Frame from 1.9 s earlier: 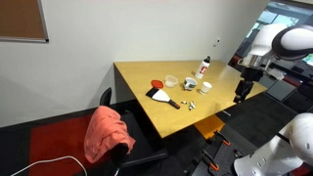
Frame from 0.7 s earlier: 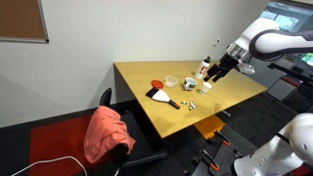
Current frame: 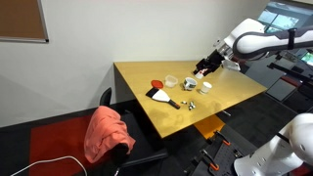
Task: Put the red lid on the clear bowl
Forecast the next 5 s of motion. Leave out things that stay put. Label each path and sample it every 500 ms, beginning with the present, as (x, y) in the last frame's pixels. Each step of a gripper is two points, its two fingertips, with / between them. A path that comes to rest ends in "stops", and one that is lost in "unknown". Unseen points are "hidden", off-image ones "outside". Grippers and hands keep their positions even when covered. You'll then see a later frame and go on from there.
gripper: (203, 75)/(195, 73) (197, 67)/(188, 65) (184, 67)/(175, 65) (176, 69)/(167, 68) (175, 69)/(166, 68) (172, 71)/(163, 70) (167, 74)/(158, 72) (164, 76)/(155, 75) (160, 79)/(152, 78) (158, 80)/(150, 80) (157, 82)/(148, 81)

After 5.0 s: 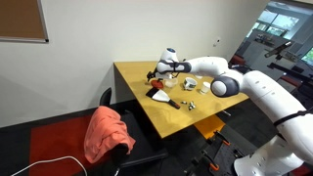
red lid: (157, 84) (157, 84) (157, 84) (157, 84) (157, 85) (157, 85) (158, 84) (159, 79) (163, 76) (167, 74) (170, 74)
gripper: (157, 82)/(148, 81) (156, 83)/(148, 82) (156, 84)/(148, 83) (153, 84)/(149, 84) (152, 84)/(151, 84) (153, 84)/(152, 84) (153, 83)/(153, 83) (155, 78)/(154, 78) (158, 74)/(157, 74) (162, 73)/(162, 73) (166, 72)/(165, 72)

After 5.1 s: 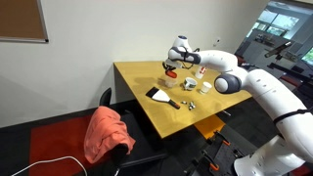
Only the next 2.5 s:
gripper: (166, 72)/(166, 72) (167, 74)/(166, 74) (168, 76)/(167, 75) (168, 76)/(167, 76) (168, 77)/(168, 77) (172, 78)/(167, 76)

